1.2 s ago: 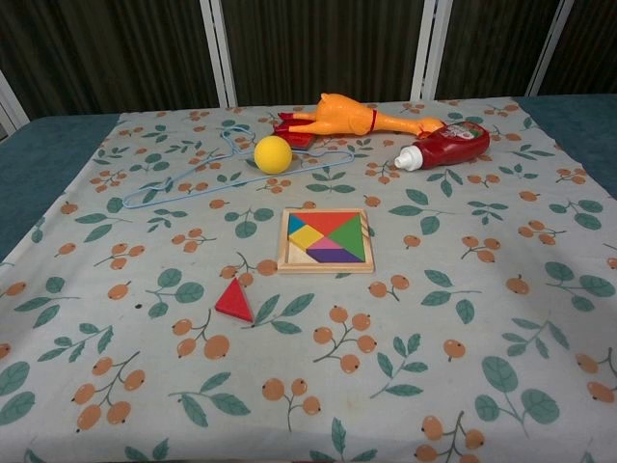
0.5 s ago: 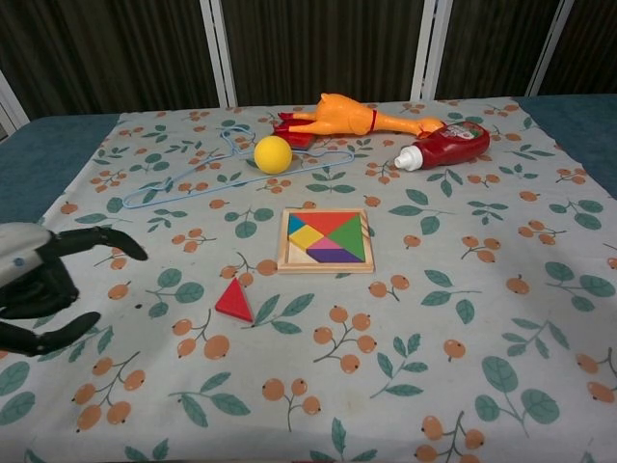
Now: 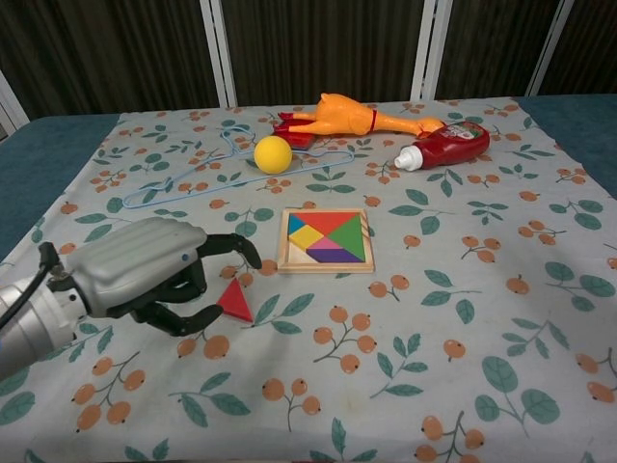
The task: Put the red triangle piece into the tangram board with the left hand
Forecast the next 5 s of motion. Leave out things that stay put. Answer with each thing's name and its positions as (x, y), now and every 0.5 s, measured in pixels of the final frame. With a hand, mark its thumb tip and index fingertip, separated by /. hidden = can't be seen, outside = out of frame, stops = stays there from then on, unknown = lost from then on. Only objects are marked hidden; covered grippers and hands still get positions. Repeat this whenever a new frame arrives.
red triangle piece: (234, 302) (234, 302) (234, 302) (231, 300) (231, 287) (257, 242) (302, 235) (312, 234) (312, 243) (312, 248) (308, 250)
left robot hand: (221, 308)/(259, 266) (233, 314)/(267, 278) (232, 319)/(261, 290) (229, 316)/(251, 295) (228, 300)/(245, 283) (257, 255)/(270, 235) (303, 247)/(312, 227) (315, 247)/(321, 227) (315, 254)/(321, 235) (315, 259)/(320, 240) (313, 260)/(318, 241)

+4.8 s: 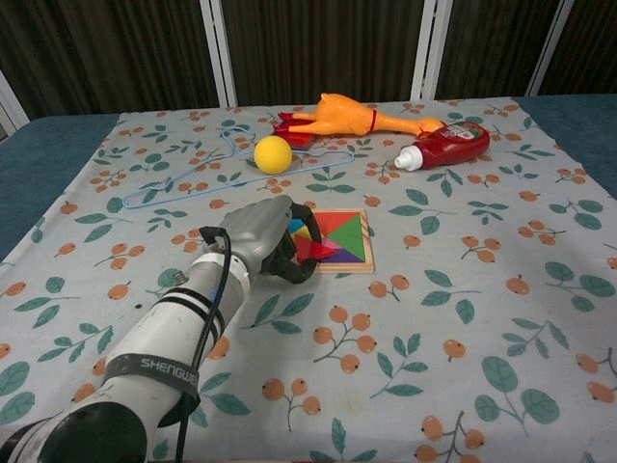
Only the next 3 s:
red triangle piece: (310, 249) (306, 251) (305, 251) (304, 251) (304, 254) stops
left robot hand: (314, 260)/(319, 242) (311, 259)/(317, 239) (308, 259)/(315, 237) (298, 260)/(305, 240) (289, 260)/(297, 238) (280, 258)/(291, 232) (262, 254)/(284, 209)

